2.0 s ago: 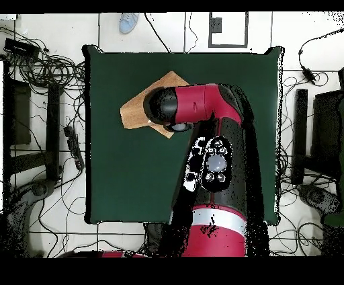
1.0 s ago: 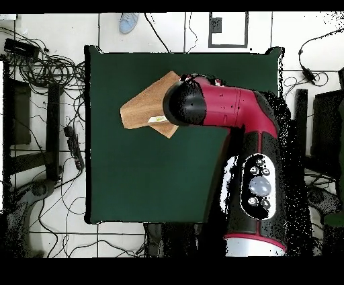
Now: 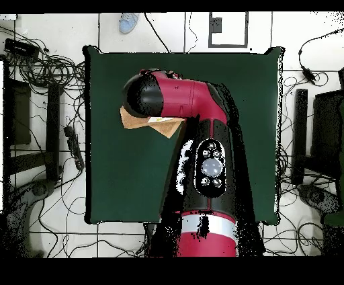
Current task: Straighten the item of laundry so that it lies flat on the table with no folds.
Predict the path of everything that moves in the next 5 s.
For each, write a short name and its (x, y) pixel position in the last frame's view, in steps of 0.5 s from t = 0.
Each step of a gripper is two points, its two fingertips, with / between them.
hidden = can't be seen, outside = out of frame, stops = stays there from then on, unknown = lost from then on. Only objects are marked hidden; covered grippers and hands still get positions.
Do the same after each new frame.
robot gripper: (144, 100)/(160, 101) (140, 99)/(155, 100) (141, 101)/(155, 102) (145, 105)/(159, 106) (145, 107)/(159, 108) (146, 110)/(159, 111) (144, 113)/(156, 115) (145, 115)/(153, 116) (147, 114)/(150, 114) stops

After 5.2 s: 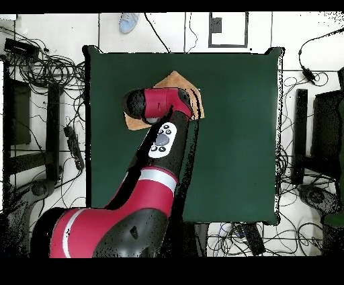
tan towel: (167, 106) (172, 106) (179, 107) (189, 108) (204, 111) (217, 114) (224, 116) stops
robot gripper: (148, 113)/(151, 113) (153, 114)/(156, 114) (160, 114)/(163, 114) (169, 115)/(173, 115) (184, 118)/(187, 118) (197, 120)/(201, 120) (206, 121)/(212, 121) (210, 119)/(222, 121) (207, 114)/(220, 117) (204, 113)/(218, 115) (202, 113)/(217, 116)

